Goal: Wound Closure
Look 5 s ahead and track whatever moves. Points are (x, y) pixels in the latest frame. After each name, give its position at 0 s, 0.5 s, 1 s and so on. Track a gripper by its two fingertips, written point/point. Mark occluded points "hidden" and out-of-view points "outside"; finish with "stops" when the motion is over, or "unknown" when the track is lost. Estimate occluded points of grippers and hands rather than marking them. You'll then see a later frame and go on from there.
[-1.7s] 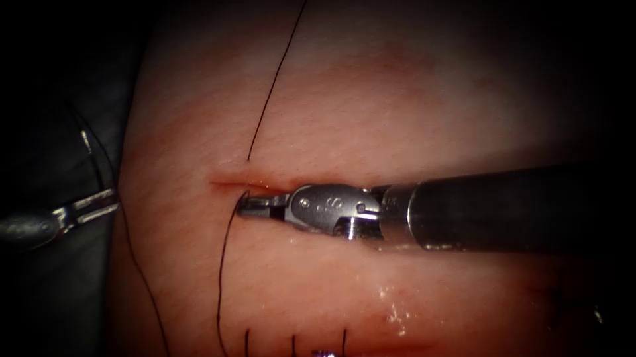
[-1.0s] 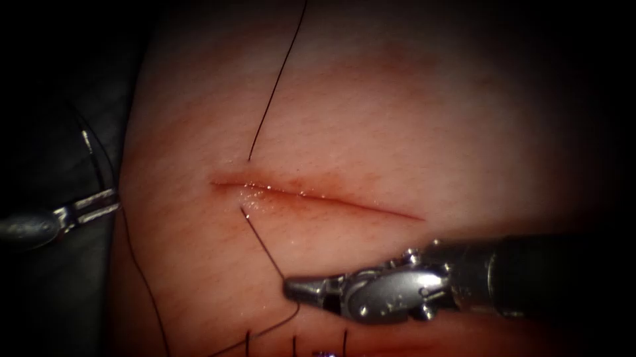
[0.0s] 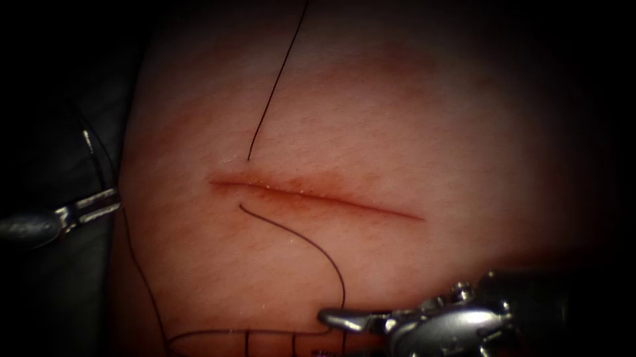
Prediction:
black suture thread: (238, 244) (237, 241) (236, 223) (229, 210) (234, 221) (232, 226) (231, 226) (231, 226) (230, 230) (225, 236) (223, 238)
right gripper: (319, 315)/(328, 356) (346, 300)/(353, 349) (364, 230)/(368, 285) (333, 184)/(338, 238) (359, 215)/(358, 278) (463, 154)/(462, 227) (376, 125)/(377, 185) (309, 142)/(311, 197) (274, 165)/(274, 219) (250, 180)/(251, 231) (241, 190)/(242, 232)

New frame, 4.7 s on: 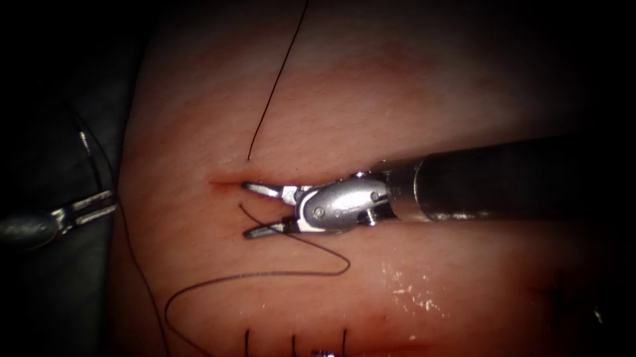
black suture thread: (224, 238) (221, 237) (223, 244) (218, 245) (202, 234) (213, 237) (226, 241) (253, 247) (269, 233) (266, 261) (266, 261)
curved suture needle: (90, 161) (90, 161) (90, 161) (99, 143) (113, 111) (113, 116) (112, 120) stops
left gripper: (112, 192)/(116, 207) (112, 192)/(116, 207) (112, 192)/(116, 207) (121, 173)/(125, 188) (135, 140)/(141, 154) (135, 145)/(140, 160) (134, 150)/(139, 165) stops
right gripper: (242, 184)/(243, 235) (242, 197)/(243, 225) (254, 231)/(254, 238) outside outside outside (322, 279)/(332, 330) (403, 250)/(409, 304) (469, 188)/(469, 245) (507, 135)/(503, 197) (352, 126)/(351, 184)

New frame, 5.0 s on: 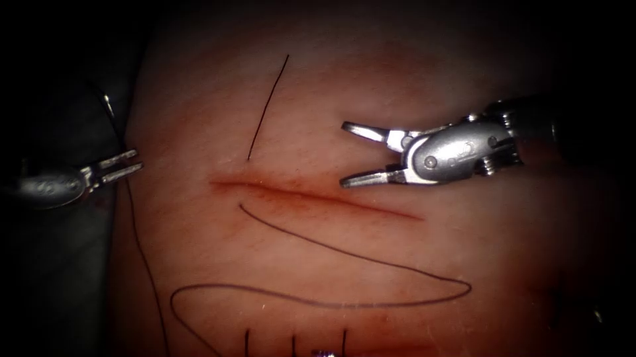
black suture thread: (266, 261) (266, 261) (266, 261) (267, 262) (268, 264) (270, 261) (272, 258) (272, 253) (263, 241) (309, 245) (310, 242)
right gripper: (342, 125)/(341, 183) (271, 177)/(272, 225) (247, 186)/(250, 235) (244, 198)/(246, 229) (246, 210)/(246, 218) (260, 241)/(262, 263) (273, 271)/(278, 307) (299, 281)/(306, 330) (377, 208)/(378, 262) (403, 147)/(397, 197) (376, 106)/(360, 150)

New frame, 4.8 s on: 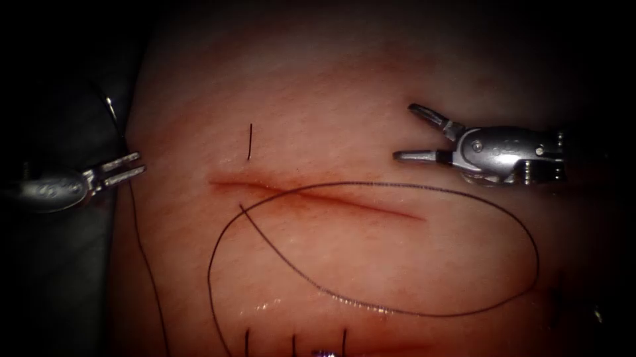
black suture thread: (310, 243) (310, 241) (310, 240) (310, 240) (310, 239) (307, 237) (301, 234) (298, 230) (300, 223) (301, 217) (302, 214)
curved suture needle: (116, 125) (117, 123) (117, 123) (117, 123) (117, 123) (118, 124) (121, 122) (144, 114) (192, 102) (241, 90) (260, 85)
left gripper: (139, 155)/(144, 170) (140, 155)/(145, 170) (140, 155)/(145, 170) (140, 155)/(145, 170) (140, 155)/(145, 170) (140, 155)/(145, 170) (143, 153)/(148, 168) (158, 132)/(167, 154) (184, 89)/(203, 128) (211, 46)/(238, 103) (197, 40)/(233, 100)
right gripper: (409, 106)/(394, 156) (326, 106)/(309, 141) (265, 119)/(247, 150) (242, 143)/(237, 154) (241, 137)/(239, 143) (244, 124)/(242, 130) (248, 104)/(239, 123) (279, 87)/(262, 126) (347, 91)/(332, 135) (416, 95)/(402, 144) (440, 101)/(429, 152)

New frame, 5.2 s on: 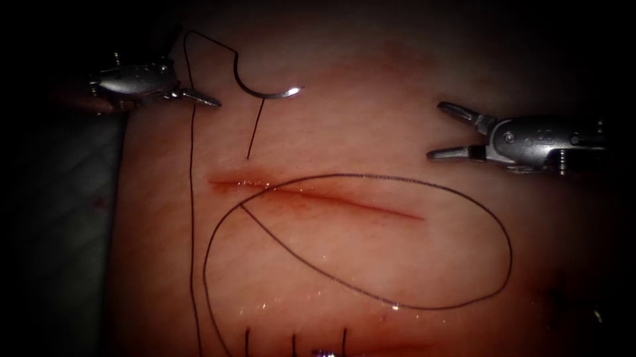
black suture thread: (302, 214) (302, 214) (300, 228) (296, 246) (278, 229) (271, 222) (266, 223) (235, 206) stops
left gripper: (181, 48)/(220, 105) (241, 113)/(257, 178) (339, 218)/(339, 262) (396, 255)/(394, 288) (434, 291)/(430, 330) (462, 303)/(457, 345) (428, 332)/(428, 338) (280, 337)/(280, 345) (251, 329)/(253, 338) (255, 332)/(257, 341) (254, 322)/(254, 342)
right gripper: (438, 104)/(427, 155) (436, 113)/(426, 164) (437, 118)/(428, 168) (435, 125)/(425, 175) (434, 132)/(424, 180) (432, 134)/(422, 183) (430, 137)/(420, 186) (342, 174)/(336, 231) (296, 223)/(300, 282) (266, 250)/(272, 298) (263, 260)/(264, 269)

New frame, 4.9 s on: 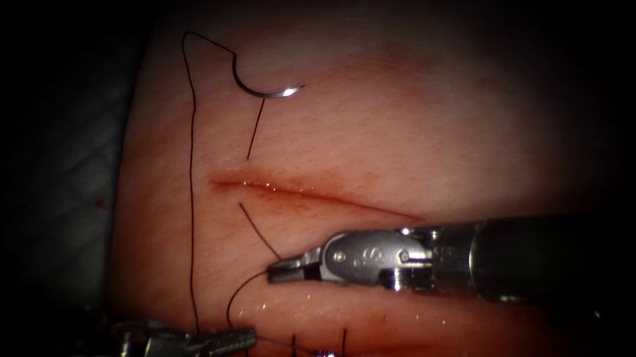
black suture thread: (231, 207) (228, 200) (226, 189) (225, 183) (225, 182) (225, 183) (225, 184) (208, 188) (201, 188) (194, 187) (191, 185)
left gripper: (253, 331)/(255, 341) (254, 283)/(247, 348) (275, 269)/(269, 330) (299, 295)/(290, 341) (296, 312)/(284, 348) (306, 315)/(294, 348) (317, 334)/(312, 347) (240, 319)/(242, 329) (194, 291)/(196, 300) (155, 267)/(157, 276) (148, 265)/(149, 275)
right gripper: (267, 269)/(268, 279) (247, 223)/(248, 232) (229, 168)/(230, 176) (222, 145)/(223, 153) (221, 141)/(221, 150) (220, 144)/(220, 153) (219, 148)/(219, 157) (229, 163)/(229, 172) (268, 180)/(273, 217) (294, 187)/(301, 239) (263, 156)/(264, 172)

